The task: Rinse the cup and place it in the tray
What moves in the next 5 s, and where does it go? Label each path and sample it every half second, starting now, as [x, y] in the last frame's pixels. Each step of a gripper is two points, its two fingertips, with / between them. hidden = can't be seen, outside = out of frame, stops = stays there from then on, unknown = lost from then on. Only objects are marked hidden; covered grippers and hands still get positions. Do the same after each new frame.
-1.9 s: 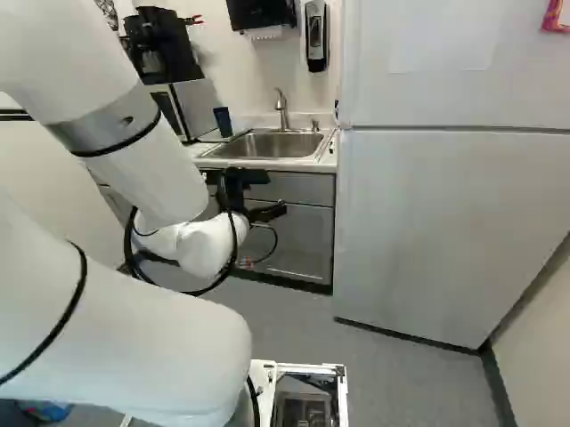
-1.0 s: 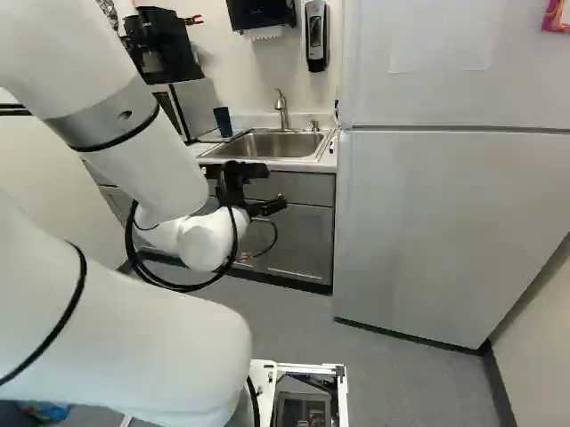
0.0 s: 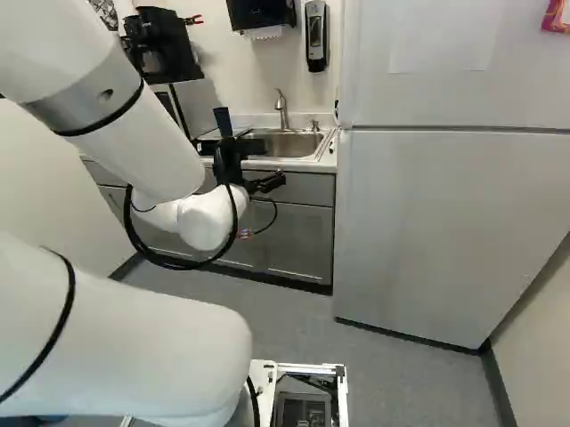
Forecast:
black robot gripper: [240, 175]/[284, 179] [240, 163]/[284, 166] [240, 153]/[284, 156] [240, 144]/[284, 146] [240, 134]/[284, 136] [239, 126]/[284, 127] [238, 118]/[284, 119] [238, 109]/[283, 110] [237, 103]/[283, 104] [236, 96]/[283, 97] [236, 94]/[282, 94]

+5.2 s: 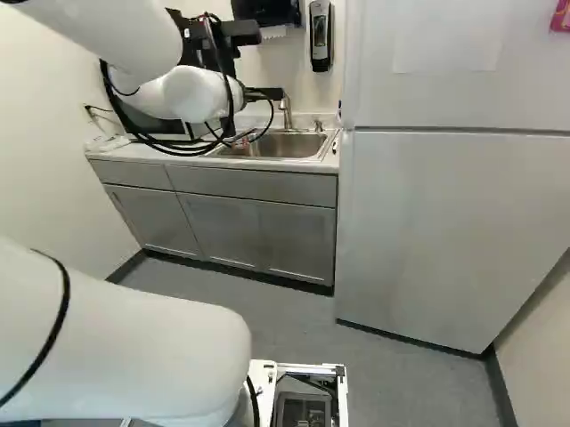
dark blue cup: [226, 123] [224, 125] [221, 126] [224, 128] [230, 128] [237, 129] [246, 132] [250, 134] stops
metal faucet handle: [284, 94] [284, 94] [283, 95] [288, 95] [295, 96] [305, 97] [320, 99] [327, 101] stops
black robot gripper: [236, 93]/[282, 93] [236, 93]/[282, 93] [236, 94]/[282, 94] [236, 94]/[282, 94] [236, 94]/[282, 94] [236, 94]/[282, 94] [236, 94]/[282, 94] [237, 94]/[282, 94] [243, 92]/[286, 92] [253, 91]/[293, 91] [268, 91]/[305, 91]

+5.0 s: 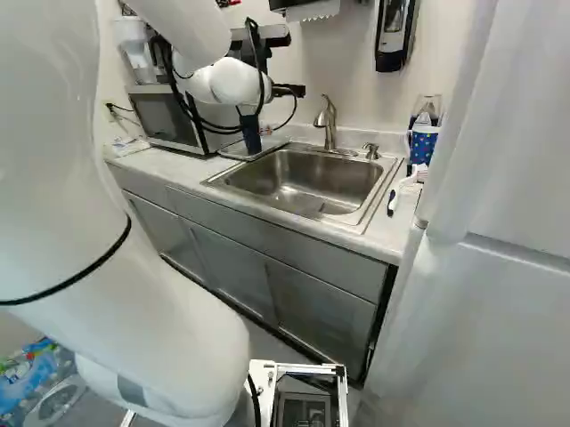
black robot gripper: [268, 91]/[305, 91] [284, 93]/[317, 94] [290, 93]/[322, 94] [296, 92]/[326, 93] [302, 92]/[330, 93] [301, 88]/[330, 88] [298, 88]/[329, 89] [297, 90]/[331, 91] [301, 93]/[337, 95] [302, 110]/[339, 113] [302, 126]/[340, 131]

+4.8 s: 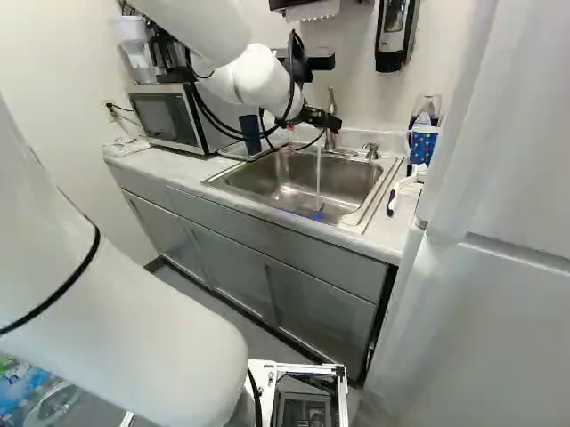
black robot gripper: [303, 122]/[340, 126] [301, 133]/[339, 138] [296, 139]/[335, 145] [287, 136]/[326, 141] [273, 129]/[311, 133] [263, 124]/[300, 128] [255, 121]/[290, 124] [248, 118]/[281, 121] [247, 120]/[278, 122] [246, 122]/[276, 124] [244, 125]/[273, 126]

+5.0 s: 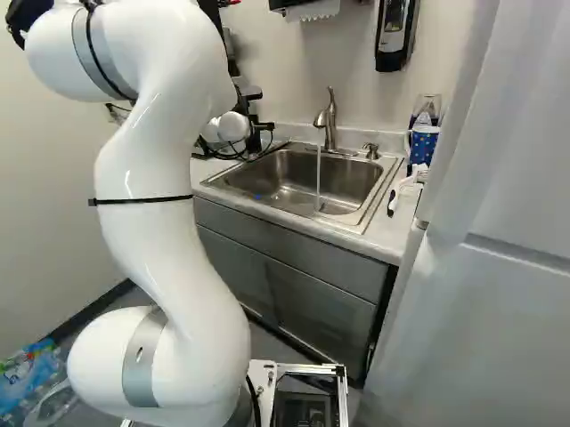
dark blue cup: [250, 134] [250, 134] [252, 133] [255, 130] [262, 130] [269, 131] [275, 133] [282, 140] [290, 151] [297, 159] [305, 160]
black robot gripper: [244, 125]/[273, 126] [243, 128]/[268, 131] [244, 130]/[265, 132] [246, 127]/[265, 130] [253, 126]/[272, 128] [260, 125]/[280, 128] [266, 126]/[287, 129] [272, 134]/[293, 136] [279, 146]/[302, 149] [286, 154]/[309, 157] [294, 156]/[317, 159]

